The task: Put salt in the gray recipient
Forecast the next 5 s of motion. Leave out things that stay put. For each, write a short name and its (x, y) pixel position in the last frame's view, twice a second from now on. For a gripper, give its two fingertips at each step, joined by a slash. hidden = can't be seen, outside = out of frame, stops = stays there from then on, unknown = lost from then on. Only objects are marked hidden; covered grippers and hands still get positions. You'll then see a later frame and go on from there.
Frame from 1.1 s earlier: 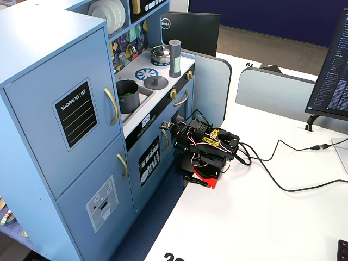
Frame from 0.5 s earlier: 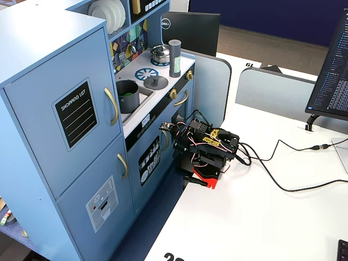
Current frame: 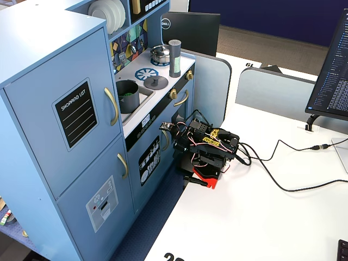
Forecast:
gray salt shaker with green label: (175, 59) (175, 59) (175, 59) (175, 59) (174, 59) (170, 54) (153, 54) (128, 71) (126, 73) stops
black robot gripper: (174, 156)/(177, 157) (174, 130)/(177, 131) (177, 87)/(185, 88) (168, 66)/(182, 67) (163, 60)/(179, 60) (159, 51)/(173, 54) (144, 47)/(152, 57) (117, 59)/(118, 77) (115, 61)/(116, 79) (115, 60)/(115, 78) (118, 64)/(117, 80)

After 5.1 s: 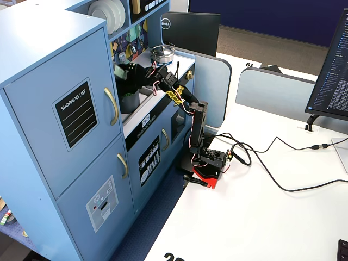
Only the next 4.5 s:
gray salt shaker with green label: (127, 74) (141, 56) (171, 43) (175, 54) (175, 55) (173, 57) stops
black robot gripper: (118, 65)/(117, 80) (132, 45)/(137, 60) (164, 39)/(175, 44) (167, 53)/(179, 53) (166, 53)/(179, 54) (165, 55)/(178, 57) (160, 60)/(178, 60) (160, 86)/(176, 85) (164, 125)/(172, 125) (166, 148)/(170, 148)

